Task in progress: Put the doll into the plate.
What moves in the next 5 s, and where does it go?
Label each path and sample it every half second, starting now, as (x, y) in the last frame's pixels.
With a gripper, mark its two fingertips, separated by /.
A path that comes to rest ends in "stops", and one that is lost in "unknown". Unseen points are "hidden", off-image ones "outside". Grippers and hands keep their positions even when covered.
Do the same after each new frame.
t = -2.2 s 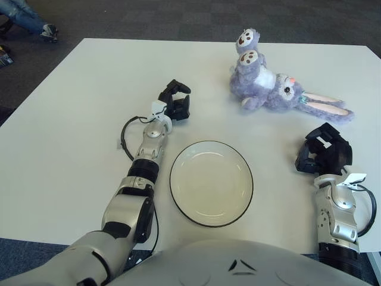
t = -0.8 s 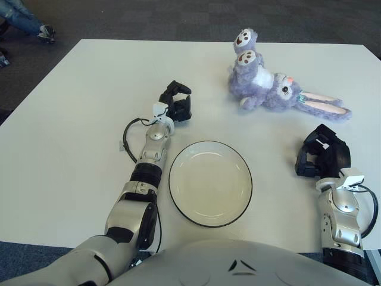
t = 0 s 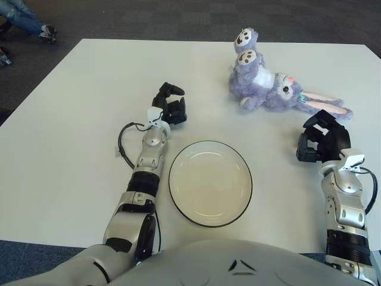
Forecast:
left gripper: (183, 98)/(184, 94) (177, 99)/(178, 94) (171, 100)/(170, 95) stops
right gripper: (302, 134)/(304, 126) (302, 116)/(304, 108) (302, 98)/(303, 89) (299, 87)/(301, 77) (295, 83)/(297, 71) (291, 82)/(294, 69) (287, 87)/(288, 67) (282, 91)/(281, 65) (282, 93)/(279, 57) (284, 94)/(282, 52) (285, 93)/(284, 50)

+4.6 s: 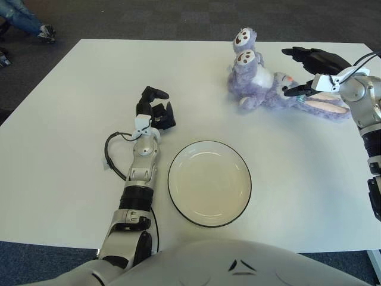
right gripper: (284, 94)/(282, 51) (285, 93)/(284, 49) (285, 94)/(282, 51) (282, 97)/(280, 57) (279, 99)/(278, 63) (273, 104)/(273, 70) (268, 108)/(271, 73) (266, 108)/(270, 74) (264, 107)/(271, 74) (266, 107)/(272, 76) (267, 107)/(274, 77)

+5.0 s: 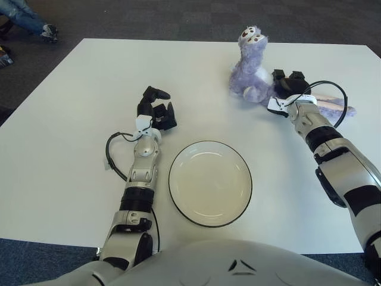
purple plush rabbit doll: (269, 83) (270, 83) (271, 84) (273, 84) (275, 83) (277, 82) (269, 83) (261, 80) (254, 78) (247, 84) (241, 95)
right gripper: (267, 107)/(274, 77) (268, 107)/(276, 78) (268, 106)/(277, 78) (268, 106)/(280, 78) (270, 105)/(282, 77) (271, 106)/(284, 77) (267, 109)/(275, 77) (264, 111)/(267, 74) (262, 113)/(259, 71) (261, 119)/(253, 74) (259, 129)/(247, 83)

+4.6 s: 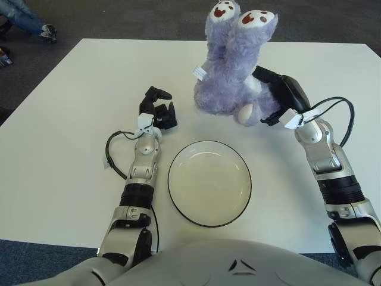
purple plush rabbit doll: (246, 85) (240, 98) (234, 111) (229, 121) (226, 122) (224, 123) (221, 127) (220, 132) (219, 136) (219, 141) (219, 146)
left gripper: (171, 102)/(172, 98) (171, 102)/(172, 98) (171, 101)/(172, 97) (172, 101)/(172, 97) (173, 100)/(173, 95) (173, 98)/(174, 93) stops
right gripper: (261, 120)/(252, 74) (259, 131)/(246, 85) (256, 141)/(239, 95) (254, 149)/(234, 104) (253, 149)/(230, 105) (251, 149)/(226, 107) (251, 149)/(223, 109) (254, 150)/(221, 111) (255, 154)/(222, 114) (256, 158)/(222, 116) (256, 162)/(222, 118)

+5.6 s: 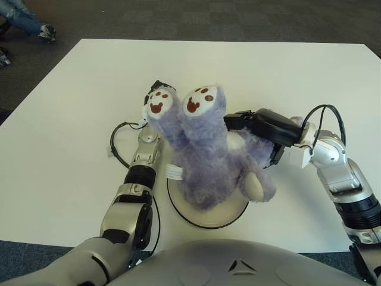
purple plush rabbit doll: (222, 153) (222, 154) (221, 152) (220, 151) (219, 149) (217, 157) (214, 165) (213, 169) stops
right gripper: (266, 166)/(224, 122) (267, 169)/(226, 125) (268, 170)/(224, 125) (268, 172)/(223, 125) (268, 173)/(222, 125) (268, 169)/(221, 123) (268, 165)/(220, 121) (274, 166)/(222, 120) (278, 160)/(227, 108) (279, 145)/(240, 89) (274, 126)/(249, 78)

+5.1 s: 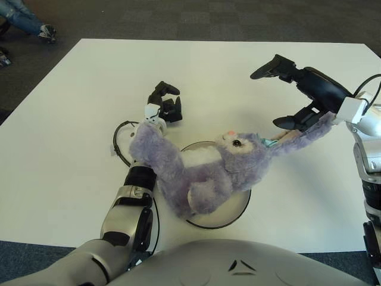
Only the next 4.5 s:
right gripper: (273, 122)/(251, 77) (276, 101)/(267, 64) (280, 88)/(279, 72) (301, 78)/(295, 85) (316, 70)/(305, 85) (320, 75)/(307, 91) (311, 86)/(300, 101) (302, 94)/(301, 92) (292, 98)/(291, 94) (286, 98)/(285, 94)

